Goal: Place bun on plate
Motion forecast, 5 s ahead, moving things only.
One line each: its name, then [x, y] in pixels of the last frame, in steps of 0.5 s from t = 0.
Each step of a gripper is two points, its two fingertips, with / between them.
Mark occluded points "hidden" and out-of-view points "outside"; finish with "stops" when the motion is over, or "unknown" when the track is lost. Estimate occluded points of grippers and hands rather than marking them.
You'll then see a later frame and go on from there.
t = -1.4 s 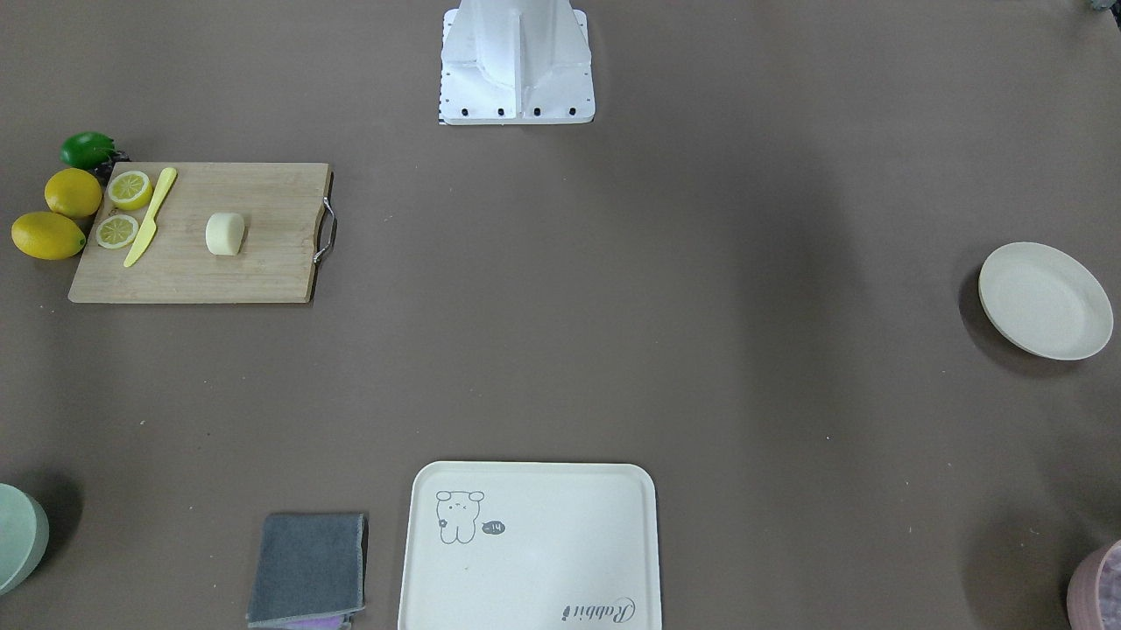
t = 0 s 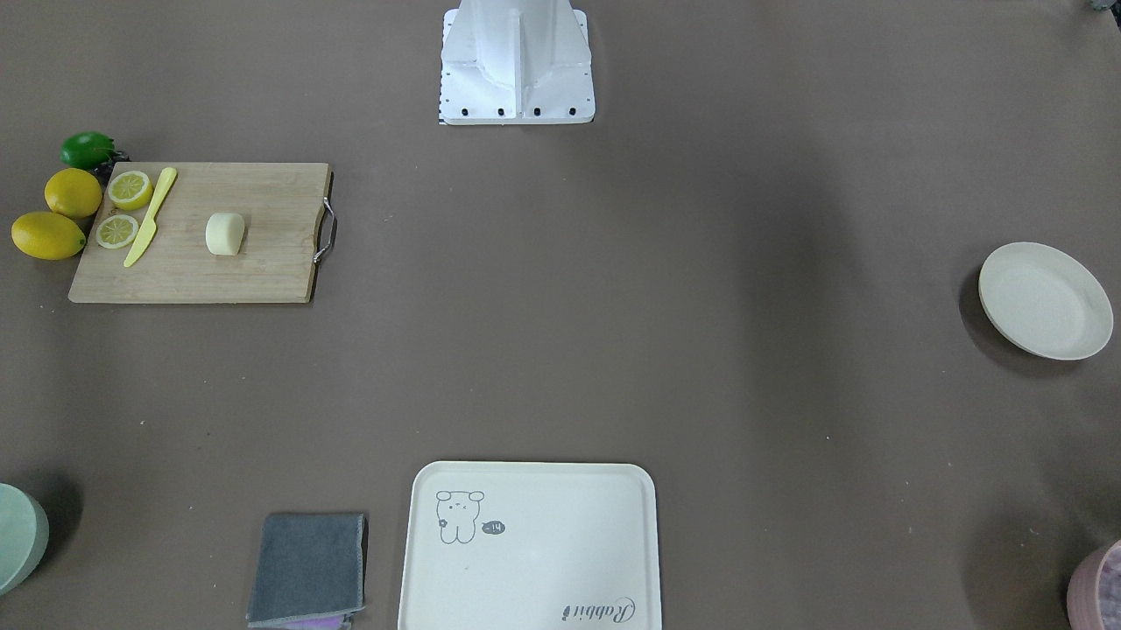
robot's left gripper: outside outside outside outside outside outside outside outside/[1119, 281] outside/[1087, 287] outside/[1080, 285] [1107, 294]/[1068, 286]

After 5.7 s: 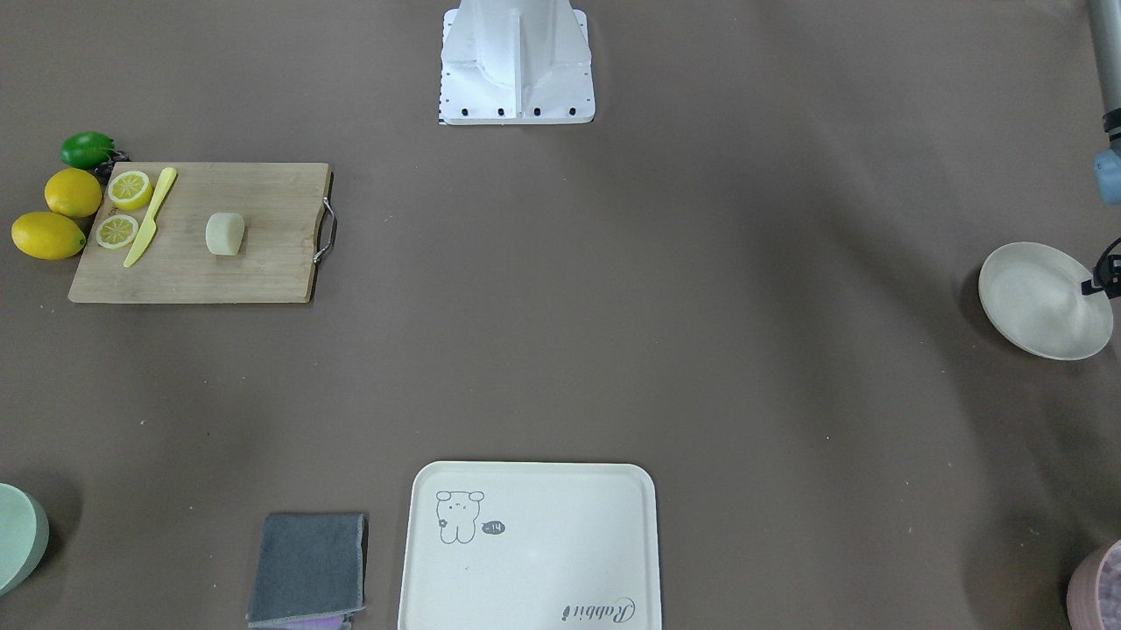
round white plate: [1046, 301] [1045, 309] [1041, 319] [999, 350] [946, 373] [817, 348] [688, 323] [596, 303] [566, 289] [536, 274] [532, 279]
robot's left gripper: [1102, 293]/[1075, 287] [1102, 295]/[1098, 294] [1110, 321]/[1107, 320] [1105, 354]/[1102, 353] [1011, 366]/[1008, 366] [841, 346]/[838, 345] [743, 333]/[740, 333] [649, 293]/[646, 292] [607, 274]/[604, 273] [597, 277]/[594, 276] [607, 283]/[577, 273]
robot's right gripper: outside outside outside outside outside outside [14, 367]/outside [33, 364]/outside stops

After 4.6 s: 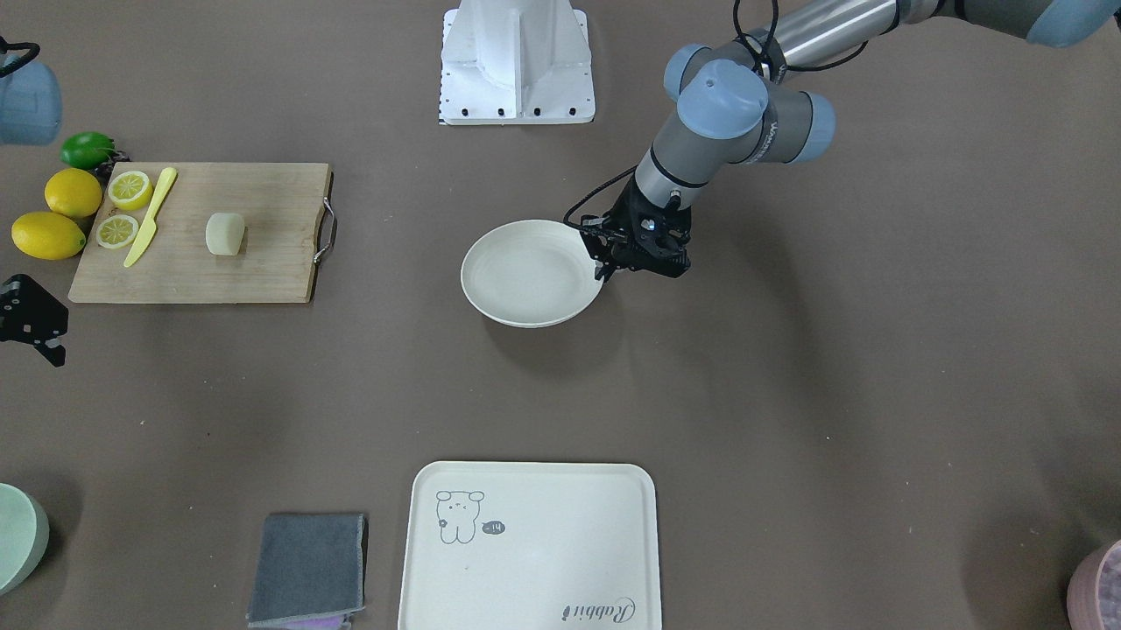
robot's left gripper: [596, 276]/[593, 275] [609, 284]/[576, 273] [651, 304]/[591, 285] [716, 334]/[652, 315] [745, 347]/[679, 328] [755, 341]/[689, 321] [760, 344]/[694, 327] [766, 350]/[699, 334] [772, 351]/[706, 336] [785, 352]/[718, 339] [791, 351]/[724, 339]
robot's right gripper: [31, 366]/outside [35, 365]/outside [88, 349]/outside [127, 322]/[40, 348] [147, 287]/[70, 311] [157, 267]/[85, 289] [205, 259]/[138, 278] [253, 253]/[191, 267] [248, 228]/[186, 243] [251, 222]/[189, 233] [241, 232]/[218, 236]

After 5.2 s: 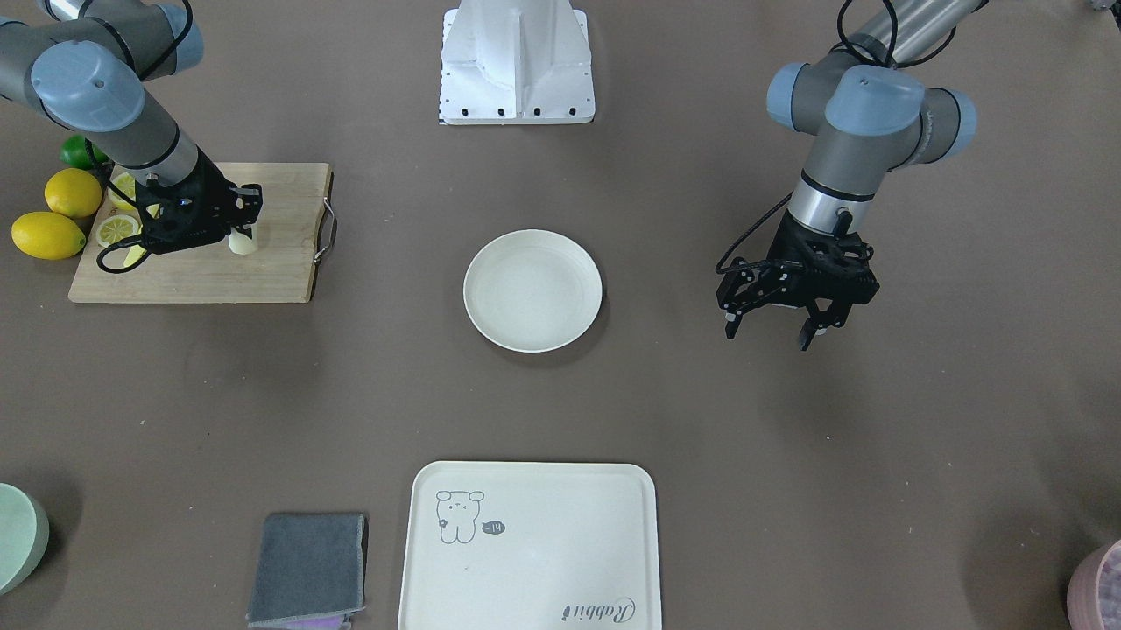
pale steamed bun: [243, 234] [294, 252] [346, 268] [406, 273] [467, 277] [525, 282] [523, 291] [521, 300] stops
robot's left gripper: [796, 349]/[730, 338] [797, 347]/[731, 335] [795, 348]/[729, 337] [795, 349]/[729, 338] [796, 350]/[730, 340] [797, 350]/[732, 340] [797, 350]/[732, 340] [800, 352]/[734, 342] [816, 364]/[747, 352] [949, 394]/[870, 374] outside/[1074, 399]
robot's right gripper: [239, 234]/[229, 236] [257, 251]/[248, 254] [352, 269]/[345, 272] [454, 273]/[447, 276] [504, 286]/[498, 289] [527, 284]/[520, 288] [546, 267]/[504, 291] [557, 254]/[500, 286] [523, 286]/[461, 316] [403, 355]/[331, 386] [207, 406]/[125, 426]

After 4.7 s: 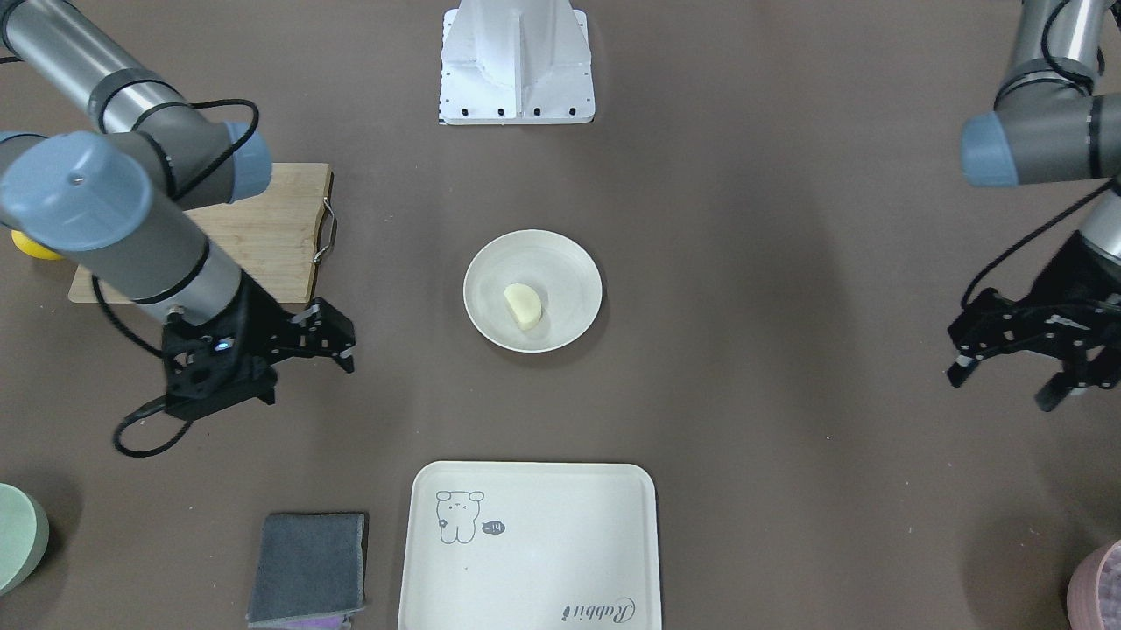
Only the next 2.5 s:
robot's left gripper: [1033, 407]/[951, 384] outside outside outside outside outside
robot's right gripper: [335, 375]/[260, 404] [127, 421]/[42, 433] outside outside outside outside

